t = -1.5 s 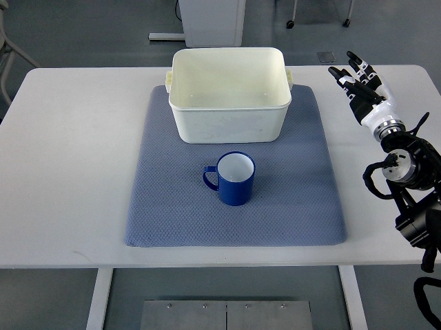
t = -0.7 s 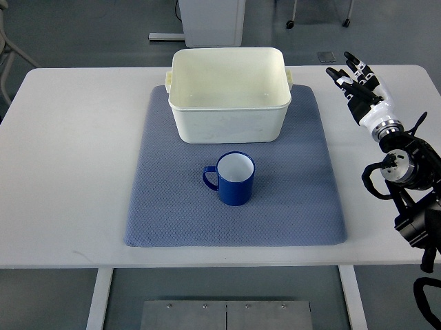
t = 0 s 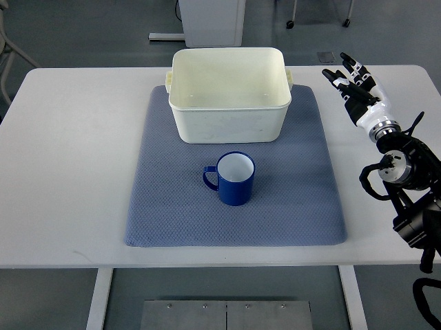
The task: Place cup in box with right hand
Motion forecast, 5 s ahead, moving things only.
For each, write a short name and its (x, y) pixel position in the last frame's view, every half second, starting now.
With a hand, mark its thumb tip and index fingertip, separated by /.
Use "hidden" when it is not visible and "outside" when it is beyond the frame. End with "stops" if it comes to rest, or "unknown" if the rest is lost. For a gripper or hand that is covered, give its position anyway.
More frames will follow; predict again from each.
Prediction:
right robot hand: (323, 71)/(342, 54) (321, 67)/(340, 49) (317, 65)/(335, 44) (284, 77)/(292, 37) (251, 101)/(251, 44) (227, 146)/(219, 82) (221, 165)/(214, 105) (223, 175)/(217, 117) (225, 185)/(220, 129) (226, 194)/(220, 142) (224, 192)/(217, 152)

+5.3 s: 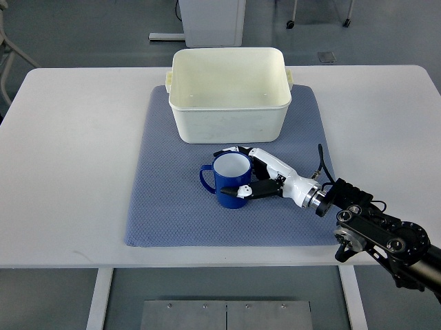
blue mug: (230, 179) (252, 145) (267, 90) (257, 54) (247, 56) (245, 66) (243, 77) (240, 89) (236, 102) stops
right robot hand: (221, 190)/(214, 154) (243, 158)/(235, 118) (255, 103)/(249, 59) (243, 65)/(242, 22) (232, 65)/(233, 26) (230, 75)/(232, 37) (231, 81)/(234, 44) (246, 76)/(251, 35) (261, 70)/(267, 25) (296, 74)/(306, 39) (331, 78)/(346, 53)

